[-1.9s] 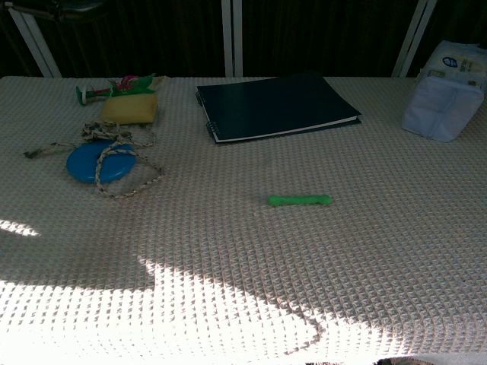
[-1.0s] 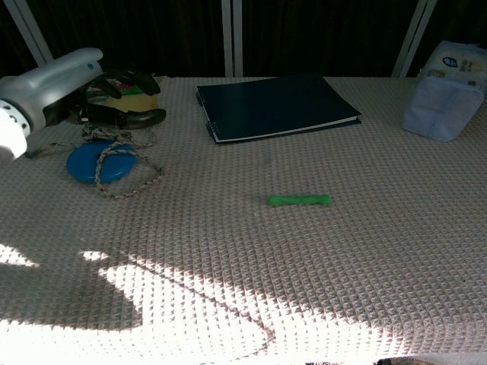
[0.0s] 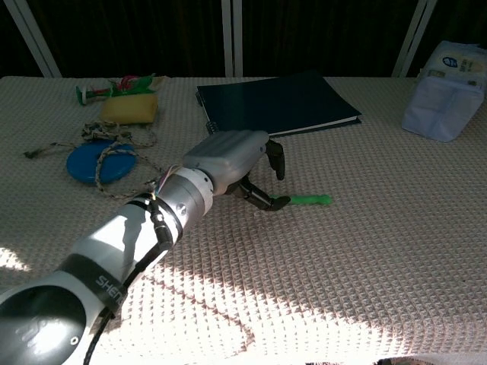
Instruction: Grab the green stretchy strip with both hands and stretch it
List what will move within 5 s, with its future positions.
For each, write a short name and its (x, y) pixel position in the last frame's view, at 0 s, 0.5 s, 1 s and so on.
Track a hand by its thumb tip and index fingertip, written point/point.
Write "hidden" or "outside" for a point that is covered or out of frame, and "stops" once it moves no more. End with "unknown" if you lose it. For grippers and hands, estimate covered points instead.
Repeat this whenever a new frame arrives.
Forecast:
green stretchy strip: (300, 200) (300, 200) (300, 200) (300, 200) (299, 200) (300, 198) (301, 198) (298, 197) (295, 197) (291, 197) (289, 197)
left robot hand: (290, 198)/(281, 179) (288, 202)/(278, 188) (285, 204)/(276, 194) (284, 206)/(275, 196) (279, 202)/(275, 195) (280, 197)/(278, 191) (282, 197)/(279, 191) (279, 195)/(276, 189) (275, 194)/(272, 188) (271, 195)/(268, 189) (269, 196)/(266, 190)
right robot hand: outside outside outside outside outside outside (425, 157)/(408, 109) (381, 173)/(368, 139) (337, 190)/(325, 161) (316, 201)/(306, 174) (309, 206)/(303, 187)

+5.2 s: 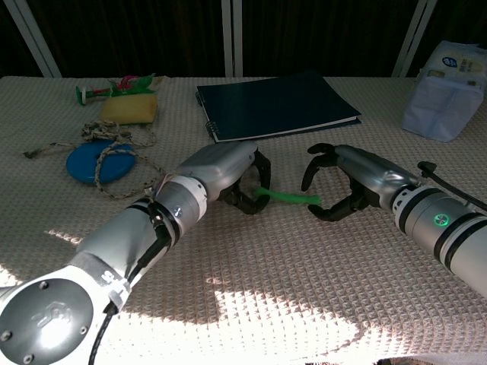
green stretchy strip: (288, 198) (286, 198) (285, 197) (286, 194) (288, 171) (291, 104) (292, 101) (292, 102) (292, 103) (293, 103) (255, 113)
left robot hand: (268, 196)/(265, 190) (267, 196)/(264, 190) (266, 197)/(263, 191) (266, 196)/(262, 190) (267, 178)/(263, 172) (272, 116)/(267, 106) (270, 113)/(264, 103) (265, 113)/(259, 104) (261, 113)/(255, 104) (256, 113)/(250, 104) (235, 113)/(231, 104)
right robot hand: (308, 206)/(304, 190) (307, 206)/(305, 195) (307, 204)/(307, 196) (309, 197)/(310, 190) (309, 171)/(312, 164) (310, 107)/(315, 97) (316, 98)/(322, 89) (322, 97)/(329, 88) (325, 99)/(332, 91) (331, 100)/(338, 91) (342, 97)/(348, 89)

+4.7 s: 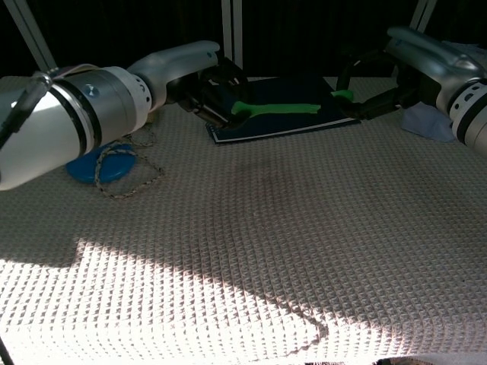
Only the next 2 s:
green stretchy strip: (283, 108) (237, 117) (214, 119) (194, 121) (186, 123)
left robot hand: (250, 113)/(244, 103) (226, 113)/(221, 105) (202, 114)/(201, 107) (182, 115)/(182, 108) (174, 116)/(175, 109)
right robot hand: (335, 98)/(342, 90) (346, 97)/(352, 88) (354, 101)/(360, 93) (360, 108)/(365, 100) (358, 121)/(359, 110)

